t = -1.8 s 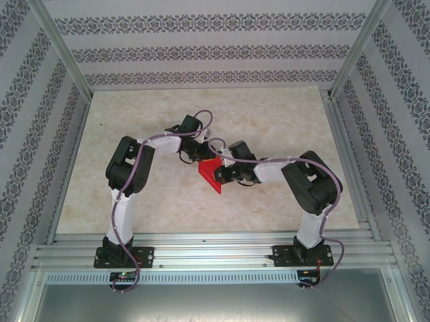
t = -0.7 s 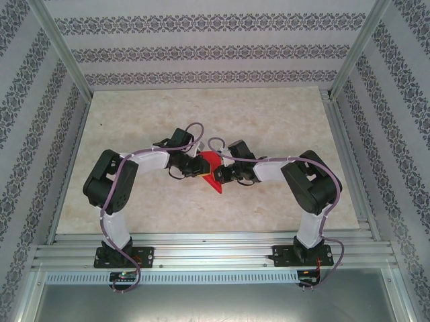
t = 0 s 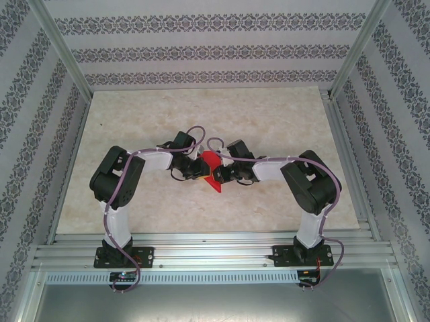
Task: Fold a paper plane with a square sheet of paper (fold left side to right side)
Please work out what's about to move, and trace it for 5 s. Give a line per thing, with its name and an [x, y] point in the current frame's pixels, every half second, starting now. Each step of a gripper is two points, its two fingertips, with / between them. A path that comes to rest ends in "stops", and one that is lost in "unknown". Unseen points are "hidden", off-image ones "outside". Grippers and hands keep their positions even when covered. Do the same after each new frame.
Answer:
robot's right gripper: [214, 177]/[214, 177] [221, 162]/[228, 161] [231, 167]/[236, 167] [220, 177]/[221, 178] [213, 182]/[215, 182] [212, 186]/[214, 186] [215, 189]/[216, 190] [219, 194]/[220, 194] stops

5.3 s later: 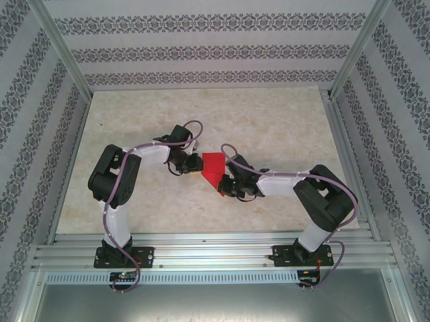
robot's left gripper: [198, 171]/[202, 170] [201, 173]/[204, 172] [212, 185]/[215, 184] [211, 183]/[214, 183] [194, 169]/[197, 169] [202, 167]/[205, 167] [208, 177]/[211, 177] [208, 177]/[210, 177] [209, 177]/[211, 177] [209, 178]/[212, 178] [209, 176]/[215, 176]
robot's right gripper: [220, 191]/[220, 192] [220, 191]/[220, 191] [220, 191]/[220, 192] [220, 191]/[220, 192] [220, 191]/[220, 192] [219, 191]/[220, 191] [220, 191]/[220, 191] [216, 188]/[216, 188] [220, 193]/[220, 193] [224, 197]/[224, 197] [233, 197]/[236, 198]

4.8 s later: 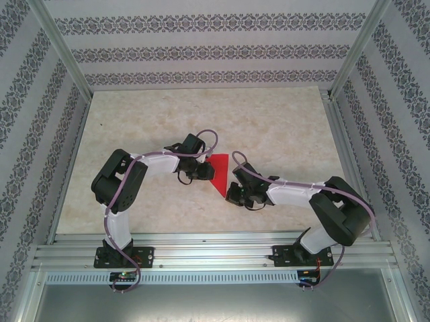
robot's left gripper: [209, 177]/[212, 177] [205, 163]/[214, 162] [194, 166]/[204, 162] [197, 170]/[207, 166] [205, 170]/[212, 167] [209, 170]/[211, 169] [209, 170]/[211, 169] [209, 169]/[211, 168] [209, 168]/[211, 167] [205, 167]/[212, 164] [193, 158]/[205, 152]
robot's right gripper: [228, 200]/[228, 200] [228, 172]/[234, 174] [220, 173]/[227, 174] [224, 175]/[225, 175] [224, 175]/[225, 175] [227, 167]/[233, 167] [216, 185]/[225, 182] [214, 184]/[222, 180] [217, 183]/[222, 180] [218, 181]/[220, 180] [222, 182]/[224, 182]

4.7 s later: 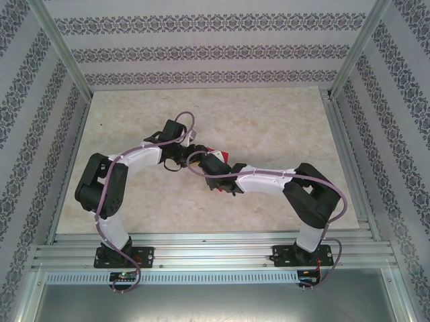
robot's left gripper: [198, 162]/[209, 158] [194, 161]/[204, 157] [211, 170]/[217, 167] stops
robot's right gripper: [215, 177]/[217, 176] [222, 182]/[224, 182] [222, 182]/[224, 181] [221, 181]/[225, 181] [222, 184]/[227, 183] [225, 186]/[227, 186] [225, 188]/[227, 188] [228, 170]/[232, 171] [222, 173]/[227, 175] [221, 179]/[224, 180] [220, 178]/[220, 178]

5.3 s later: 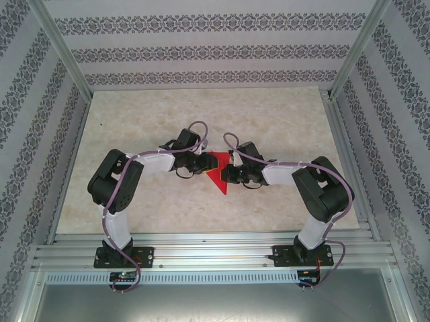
robot's left gripper: [212, 170]/[218, 167] [212, 171]/[216, 169] [221, 173]/[224, 172] [221, 173]/[223, 172] [221, 173]/[223, 172] [221, 173]/[223, 172] [221, 173]/[223, 172] [220, 173]/[224, 172] [220, 174]/[223, 172] [220, 172]/[224, 170] [227, 173]/[230, 173]
robot's right gripper: [221, 177]/[221, 177] [223, 179]/[223, 179] [223, 178]/[223, 178] [226, 174]/[229, 175] [227, 174]/[232, 176] [225, 166]/[229, 167] [227, 165]/[227, 165] stops

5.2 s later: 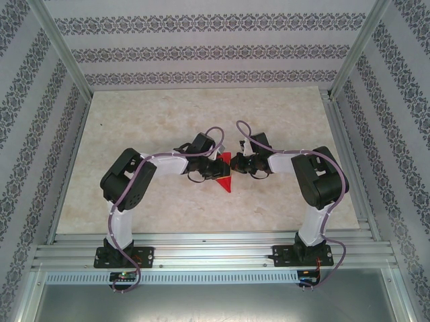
robot's right gripper: [229, 167]/[229, 167] [229, 167]/[229, 167] [229, 167]/[229, 167] [237, 168]/[239, 168] [227, 188]/[229, 188] [227, 188]/[228, 189] [227, 185]/[229, 186] [225, 187]/[227, 188] [226, 188]/[228, 188] [230, 189]/[231, 190] [234, 191]/[235, 191]

